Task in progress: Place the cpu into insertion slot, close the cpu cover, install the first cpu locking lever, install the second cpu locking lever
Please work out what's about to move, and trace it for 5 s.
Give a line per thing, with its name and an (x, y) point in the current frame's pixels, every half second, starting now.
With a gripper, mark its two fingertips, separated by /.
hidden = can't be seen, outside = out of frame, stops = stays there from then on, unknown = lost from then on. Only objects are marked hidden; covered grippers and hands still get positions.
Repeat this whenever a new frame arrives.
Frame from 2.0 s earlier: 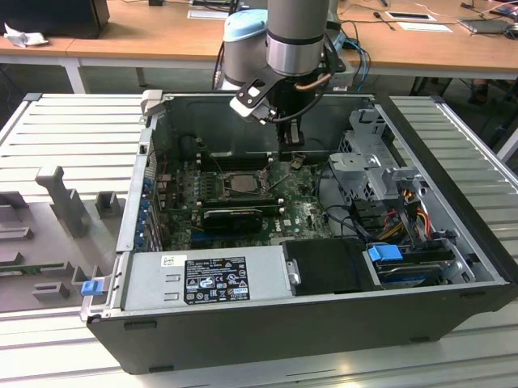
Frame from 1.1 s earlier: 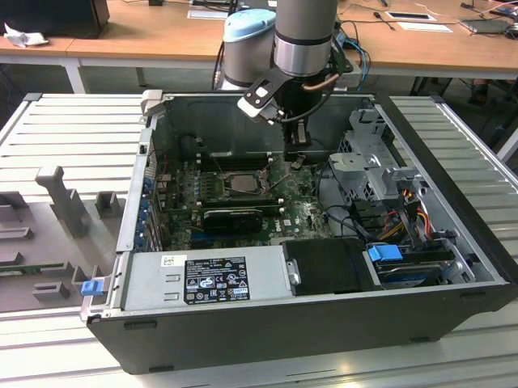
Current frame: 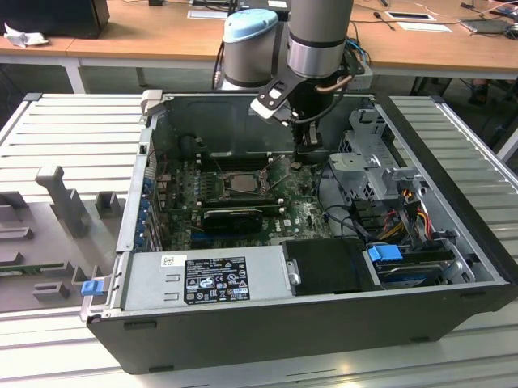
metal CPU socket cover: (276, 172) (276, 172) (275, 172) (274, 171) (272, 171) (270, 170) (268, 170) (267, 170) (265, 170) stops
gripper: (300, 162)/(300, 162) (300, 167)/(300, 167) (297, 168)/(297, 168) (292, 167)/(292, 167) (290, 167)/(290, 167) (288, 167)/(288, 167) (287, 167)/(286, 167) (285, 167)/(285, 167) (280, 168)/(280, 167) (277, 168)/(277, 167) (276, 168)/(276, 167)

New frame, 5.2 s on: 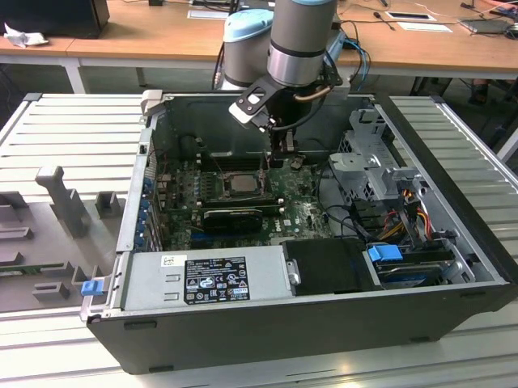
metal CPU socket cover: (262, 170) (252, 178) (245, 183) stops
gripper: (275, 168)/(275, 167) (274, 168)/(274, 167) (273, 168)/(273, 167) (272, 168)/(272, 168) (271, 168)/(271, 168) (271, 168)/(270, 168) (270, 168)/(270, 168) (269, 168)/(269, 168) (269, 168)/(269, 168) (268, 168)/(268, 168) (262, 169)/(262, 169)

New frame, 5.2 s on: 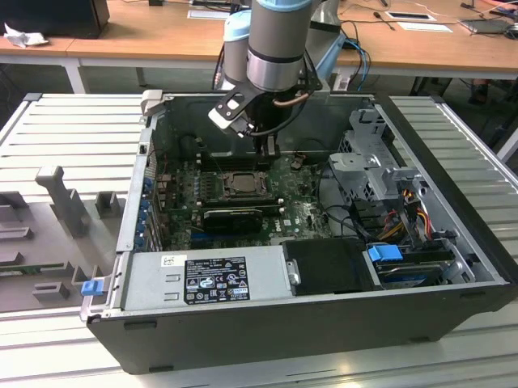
gripper: (260, 171)/(260, 171) (254, 174)/(254, 173) (249, 174)/(249, 174) (247, 174)/(247, 174) (245, 174)/(245, 174) (245, 174)/(245, 173) (245, 173)/(245, 173) (245, 173)/(245, 172) stops

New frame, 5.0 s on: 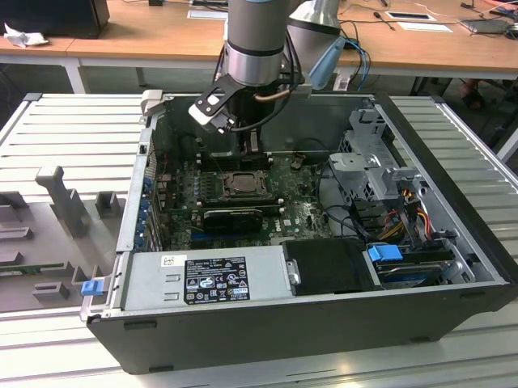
gripper: (245, 169)/(245, 168) (245, 166)/(245, 166) (245, 165)/(245, 165) (245, 165)/(245, 165) (245, 164)/(245, 164) (245, 164)/(245, 163) (245, 159)/(245, 159) (246, 152)/(246, 152) stops

